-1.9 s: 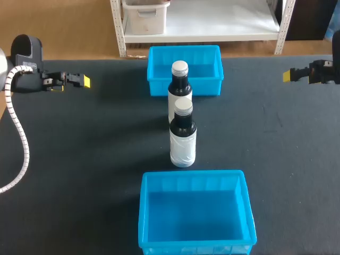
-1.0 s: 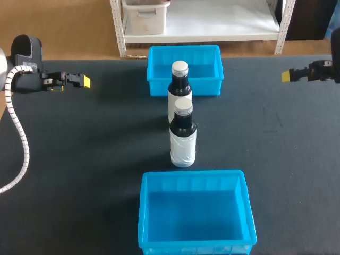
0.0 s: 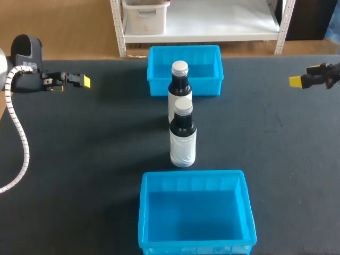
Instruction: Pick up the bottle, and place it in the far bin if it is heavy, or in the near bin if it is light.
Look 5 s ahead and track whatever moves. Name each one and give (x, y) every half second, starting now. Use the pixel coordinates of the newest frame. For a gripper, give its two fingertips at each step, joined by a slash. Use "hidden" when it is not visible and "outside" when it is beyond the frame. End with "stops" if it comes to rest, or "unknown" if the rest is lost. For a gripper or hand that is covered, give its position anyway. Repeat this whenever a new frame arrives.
robot's right gripper: (291, 82)/(306, 73) (294, 82)/(303, 73) (289, 88)/(291, 71) (281, 88)/(279, 66) (262, 89)/(259, 66) (243, 91)/(241, 68) (229, 97)/(227, 75) (216, 107)/(213, 84) (204, 114)/(202, 89) (197, 118)/(194, 93) (193, 123)/(191, 98)

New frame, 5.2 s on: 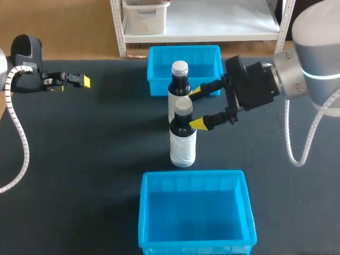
robot's right gripper: (191, 124)/(190, 99) (186, 129)/(185, 103) (180, 132)/(179, 106) (177, 133)/(177, 107) (176, 134)/(176, 108) (175, 135)/(175, 109) (175, 135)/(175, 109) (174, 130)/(175, 114) (174, 129)/(174, 115) (175, 126)/(175, 114) (173, 126)/(173, 114)

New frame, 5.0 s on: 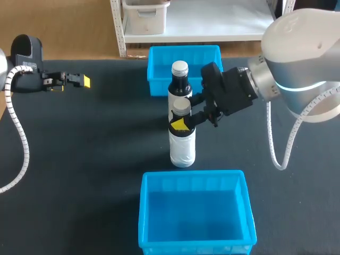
dark bottle with white label and silver cap: (182, 135) (183, 134) (186, 131) (191, 125) (202, 118) (221, 110) (239, 103) (253, 93) (260, 82) (253, 72) (247, 62)
robot's right gripper: (173, 126)/(173, 114) (173, 125)/(173, 113) (177, 121)/(176, 109) (182, 115)/(182, 103) (192, 108)/(192, 97) (214, 99)/(214, 87) (235, 93)/(234, 81) (249, 82)/(248, 71) (256, 70)/(254, 59) (252, 60)/(250, 49) (245, 50)/(241, 40)

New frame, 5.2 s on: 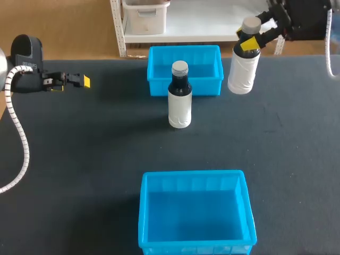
dark bottle with white label and silver cap: (245, 58) (245, 57) (243, 56) (235, 51) (225, 44) (221, 43) (219, 41) (216, 39) (205, 37) (193, 36) (183, 37)
robot's right gripper: (241, 47)/(238, 36) (241, 45)/(237, 35) (241, 45)/(236, 35) (229, 39)/(225, 29) (221, 34)/(216, 24) (216, 32)/(211, 23) (215, 30)/(209, 21) (211, 29)/(207, 19) (199, 28)/(195, 18) (186, 27)/(183, 16) (176, 29)/(173, 18)

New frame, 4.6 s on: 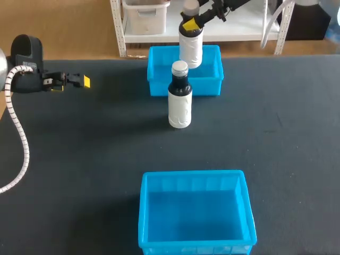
dark bottle with white label and silver cap: (191, 36) (181, 38) (174, 39) (171, 43) (168, 48) (165, 52) (165, 55) stops
robot's right gripper: (184, 27)/(181, 17) (174, 29)/(172, 19) (167, 31)/(165, 20) (163, 36)/(160, 25) (160, 40)/(158, 29) (157, 44)/(156, 33) (157, 48)/(156, 37) (156, 47)/(155, 37) stops

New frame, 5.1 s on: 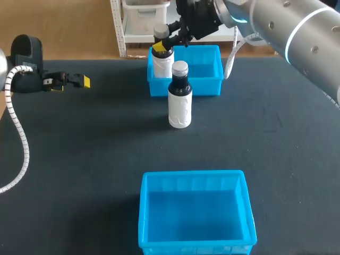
robot's right gripper: (154, 48)/(155, 39) (154, 50)/(155, 41) (155, 52)/(156, 43) (155, 53)/(156, 45) (155, 53)/(156, 45) (154, 57)/(157, 41) (159, 54)/(163, 37) (176, 50)/(180, 34) (194, 51)/(196, 36) (210, 56)/(208, 42) (216, 62)/(210, 49)

